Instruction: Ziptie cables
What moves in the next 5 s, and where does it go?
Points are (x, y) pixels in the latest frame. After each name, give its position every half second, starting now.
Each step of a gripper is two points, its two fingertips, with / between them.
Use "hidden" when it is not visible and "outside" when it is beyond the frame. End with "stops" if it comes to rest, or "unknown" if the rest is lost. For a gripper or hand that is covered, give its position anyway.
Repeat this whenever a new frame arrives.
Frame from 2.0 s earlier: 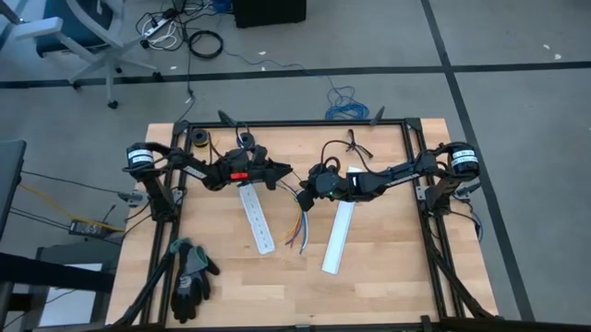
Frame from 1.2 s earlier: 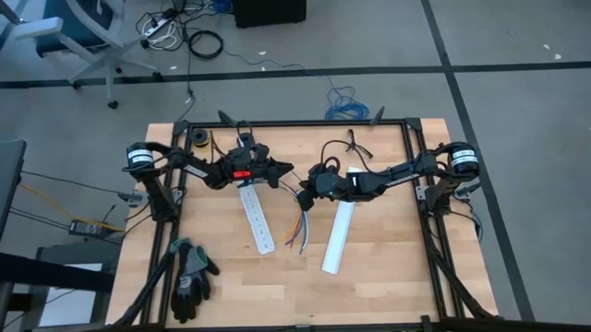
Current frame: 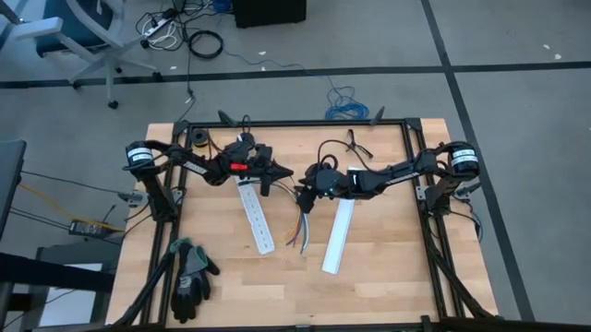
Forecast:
robot's left gripper: (293, 173)/(293, 173) (293, 170)/(293, 170) (293, 170)/(293, 170) (291, 163)/(291, 163) (291, 156)/(291, 156) (293, 149)/(293, 149) (292, 144)/(292, 144) (292, 157)/(292, 160) (288, 157)/(286, 161) (281, 162)/(279, 167) (265, 172)/(265, 177)
robot's right gripper: (294, 187)/(298, 182) (294, 185)/(295, 184) (290, 187)/(291, 186) (291, 191)/(291, 191) (296, 198)/(296, 198) (303, 201)/(303, 201) (308, 202)/(308, 202) (301, 203)/(304, 200) (302, 196)/(306, 191) (304, 202)/(307, 197) (302, 206)/(305, 201)

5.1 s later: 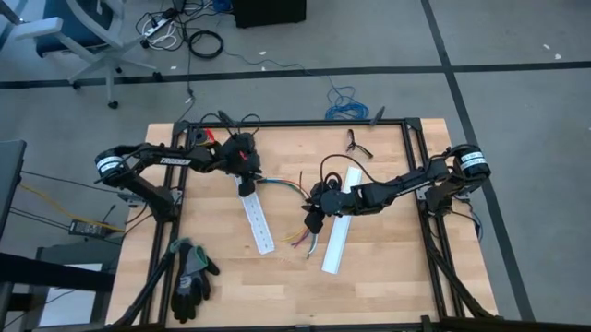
multicolored wire bundle: (297, 210) (298, 211) (298, 211) (300, 215) (306, 225) (299, 237) (290, 246) (279, 247) (274, 246) (270, 245) (265, 241)
black zip tie: (302, 186) (304, 187) (307, 188) (312, 194) (321, 209) (315, 228) (302, 249) (272, 271) (259, 269) (249, 265) (243, 257)
robot's left gripper: (262, 173)/(263, 178) (261, 180)/(262, 185) (261, 182)/(262, 186) (269, 183)/(269, 184) (274, 206)/(274, 207) (261, 242)/(261, 243) (237, 236)/(237, 237) (227, 224)/(227, 225) (231, 214)/(231, 215) (232, 206)/(232, 207) (227, 199)/(227, 200)
robot's right gripper: (302, 207)/(305, 202) (302, 208)/(305, 203) (305, 210)/(308, 205) (320, 218)/(320, 218) (332, 224)/(332, 224) (334, 229)/(334, 229) (326, 242)/(326, 242) (321, 247)/(321, 247) (303, 232)/(303, 232) (288, 253)/(288, 253) (269, 274)/(269, 274)

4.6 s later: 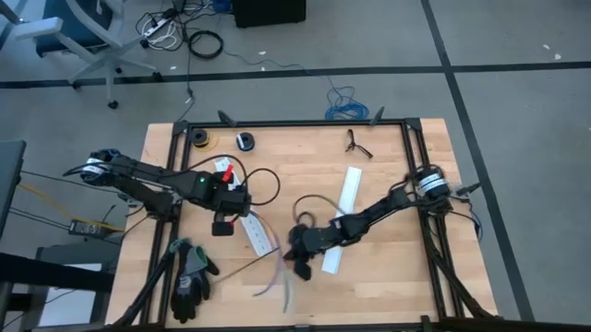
multicolored wire bundle: (269, 245) (264, 240) (259, 235) (257, 231) (261, 228) (265, 225) stops
black zip tie: (248, 264) (242, 256) (237, 247) (236, 239) (252, 232) (262, 226) (264, 221) (266, 216) stops
robot's left gripper: (232, 205)/(232, 206) (224, 197)/(224, 198) (216, 196)/(216, 197) (221, 197)/(221, 198) (225, 196)/(225, 197) (230, 191)/(230, 192) (224, 191)/(224, 192) (220, 190)/(220, 191) (223, 190)/(223, 191) stops
robot's right gripper: (284, 260)/(284, 260) (269, 272)/(269, 272) (271, 250)/(271, 250) (269, 242)/(271, 237) (275, 240)/(277, 236) (290, 243)/(290, 243) (300, 235)/(300, 235) (288, 241)/(288, 240) (285, 238)/(287, 233) (283, 240)/(286, 234) (280, 242)/(281, 238)

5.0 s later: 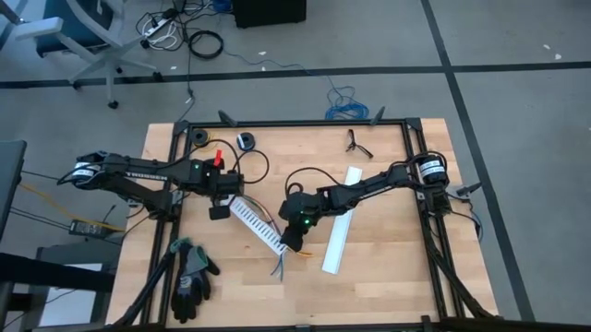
black zip tie: (267, 217) (263, 219) (260, 222) (258, 225) stops
robot's left gripper: (225, 190)/(225, 191) (227, 190)/(227, 191) (226, 188)/(226, 189) (225, 185)/(226, 186) (215, 187)/(215, 188) (218, 191)/(218, 192) (212, 200)/(213, 201) (221, 214)/(221, 214) (227, 233)/(227, 234) (235, 238)/(236, 238) (243, 228)/(244, 228)
robot's right gripper: (280, 242)/(281, 238) (274, 247)/(274, 245) (283, 244)/(283, 244) (290, 236)/(290, 236) (305, 235)/(305, 235) (317, 240)/(317, 240) (306, 238)/(306, 238) (298, 214)/(298, 214) (294, 208)/(294, 208) (274, 215)/(274, 215) (270, 233)/(270, 233)

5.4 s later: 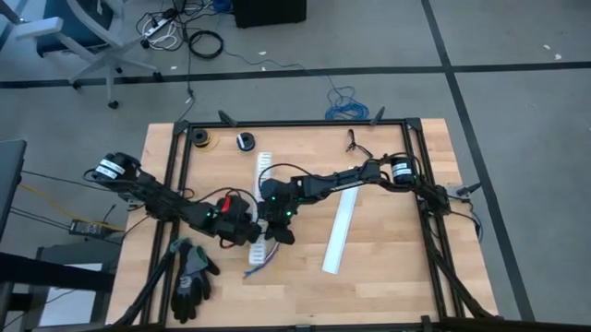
black zip tie: (260, 231) (262, 229) (263, 228) (264, 227) (264, 226) (265, 224) (264, 223) (261, 223) (259, 222) (256, 219) (255, 217)
robot's left gripper: (253, 216)/(254, 216) (247, 217)/(248, 218) (251, 218)/(252, 219) (258, 210)/(259, 210) (263, 209)/(263, 209) (259, 208)/(259, 209) (254, 206)/(254, 207) (241, 208)/(242, 208) (241, 196)/(241, 197) (234, 189)/(235, 190) (228, 185)/(229, 186)
robot's right gripper: (265, 239)/(265, 239) (268, 229)/(268, 229) (285, 203)/(285, 203) (285, 206)/(285, 206) (285, 206)/(285, 206) (285, 206)/(285, 206) (285, 206)/(285, 206) (285, 206)/(285, 206) (286, 198)/(286, 198) (286, 192)/(286, 191) (275, 193)/(277, 187)

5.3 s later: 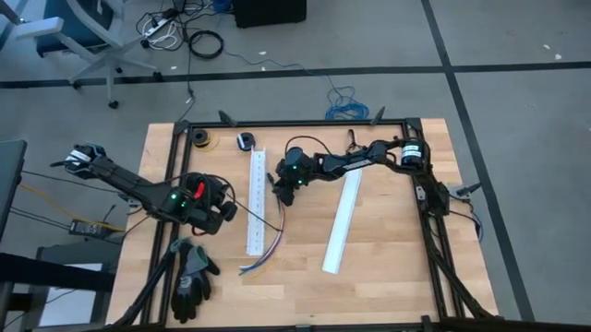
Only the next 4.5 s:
multicolored wire bundle: (272, 228) (272, 228) (272, 228) (277, 228) (282, 229) (285, 231) (283, 235) (280, 234) stops
black zip tie: (255, 215) (255, 214) (255, 214) (262, 223) (269, 231) (275, 242) (272, 262) (269, 265) (269, 260) (272, 247)
robot's left gripper: (228, 185)/(229, 186) (228, 185)/(229, 186) (230, 186)/(231, 186) (230, 186)/(231, 187) (228, 184)/(228, 185) (225, 186)/(226, 186) (225, 190)/(225, 191) (236, 204)/(236, 205) (248, 203)/(248, 203) (251, 211)/(252, 214)
robot's right gripper: (274, 190)/(277, 184) (277, 186)/(280, 180) (277, 195)/(279, 189) (288, 185)/(288, 184) (281, 198)/(281, 198) (277, 205)/(277, 205) (270, 216)/(271, 216) (264, 219)/(264, 219) (262, 210)/(262, 210) (271, 202)/(271, 202)

